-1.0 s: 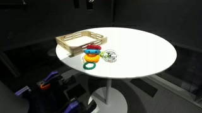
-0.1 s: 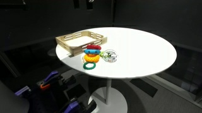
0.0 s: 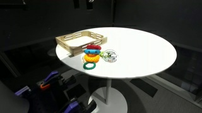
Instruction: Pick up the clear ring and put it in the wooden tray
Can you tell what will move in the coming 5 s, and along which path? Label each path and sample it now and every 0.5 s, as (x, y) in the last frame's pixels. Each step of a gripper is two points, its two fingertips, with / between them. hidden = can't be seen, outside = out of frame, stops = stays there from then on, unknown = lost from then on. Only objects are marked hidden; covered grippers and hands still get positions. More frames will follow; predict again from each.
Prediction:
clear ring: (110, 56) (110, 56) (110, 56) (110, 56) (110, 56) (110, 56) (110, 56) (110, 56) (110, 56) (110, 56) (109, 50)
black and white striped ring: (112, 56) (112, 56) (112, 56) (112, 56) (112, 56) (112, 56) (112, 56) (112, 56) (112, 56) (115, 55) (118, 54)
gripper: (90, 10)/(78, 10) (91, 10)/(79, 10) (99, 10)/(87, 9) (109, 22)/(97, 21) (112, 35)/(102, 32) (113, 36)/(103, 32) (112, 43)/(104, 38) (109, 52)/(102, 45) (111, 56)/(105, 49) (110, 57)/(106, 53) (110, 53)/(108, 51)

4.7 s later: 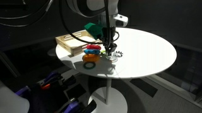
clear ring: (111, 56) (108, 45) (104, 35) (97, 35) (89, 36) (85, 38) (83, 42) (83, 44) stops
gripper: (109, 56)/(107, 54) (109, 46)/(107, 44) (102, 34)/(101, 32) (94, 32)/(92, 30) (87, 34)/(85, 33) (83, 39)/(82, 38) (82, 43)/(79, 41) (86, 42)/(79, 37) (93, 37)/(86, 33) (101, 32)/(92, 29) (103, 25)/(93, 24)

